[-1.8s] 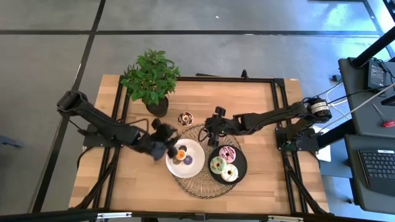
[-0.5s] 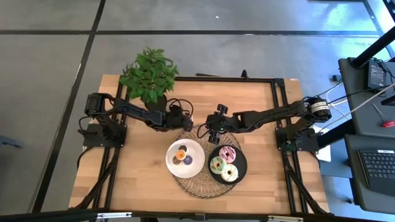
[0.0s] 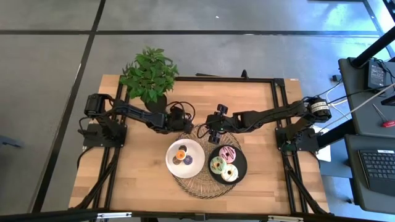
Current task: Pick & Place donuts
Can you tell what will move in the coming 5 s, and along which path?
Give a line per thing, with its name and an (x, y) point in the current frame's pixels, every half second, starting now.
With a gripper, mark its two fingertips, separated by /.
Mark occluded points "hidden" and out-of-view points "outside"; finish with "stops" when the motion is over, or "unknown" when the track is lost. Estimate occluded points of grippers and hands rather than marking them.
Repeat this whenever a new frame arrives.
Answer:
chocolate-iced donut with sprinkles: (186, 119) (186, 119) (186, 119) (187, 120) (196, 120) (198, 121) (198, 121) (199, 122) (204, 122) (215, 133) (227, 149)
robot's left gripper: (181, 118)/(185, 120) (179, 119)/(183, 121) (180, 120)/(184, 121) (183, 120)/(183, 120) (191, 120)/(191, 121) (194, 122)/(194, 122) (195, 122)/(195, 122) (195, 123)/(196, 123) (194, 122)/(197, 125) (193, 123)/(197, 127) (193, 124)/(197, 128)
robot's right gripper: (206, 127)/(208, 120) (206, 127)/(208, 120) (206, 127)/(208, 120) (206, 127)/(209, 120) (201, 126)/(204, 118) (201, 120)/(205, 113) (200, 123)/(204, 116) (201, 121)/(203, 118) (204, 120)/(204, 119) (225, 139)/(225, 138) (239, 158)/(239, 157)

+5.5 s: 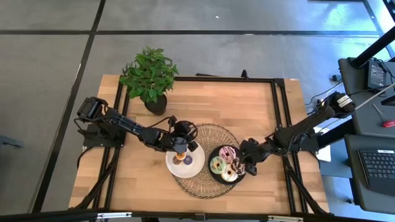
robot's left gripper: (193, 123)/(197, 128) (193, 123)/(197, 128) (193, 123)/(197, 128) (193, 123)/(196, 128) (180, 120)/(184, 125) (164, 128)/(166, 133) (156, 123)/(158, 128) (154, 116)/(155, 121) (156, 111)/(157, 116) stops
robot's right gripper: (239, 162)/(240, 161) (239, 161)/(239, 160) (239, 163)/(240, 158) (242, 161)/(243, 156) (238, 152)/(238, 146) (236, 143)/(235, 137) (234, 140)/(233, 134) (232, 136)/(232, 129) (232, 132)/(232, 126) stops

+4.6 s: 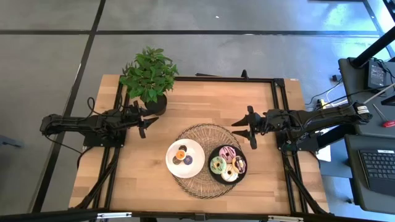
robot's right gripper: (231, 132)/(231, 126) (231, 132)/(231, 126) (232, 133)/(231, 126) (239, 128)/(239, 122) (245, 126)/(244, 120) stops

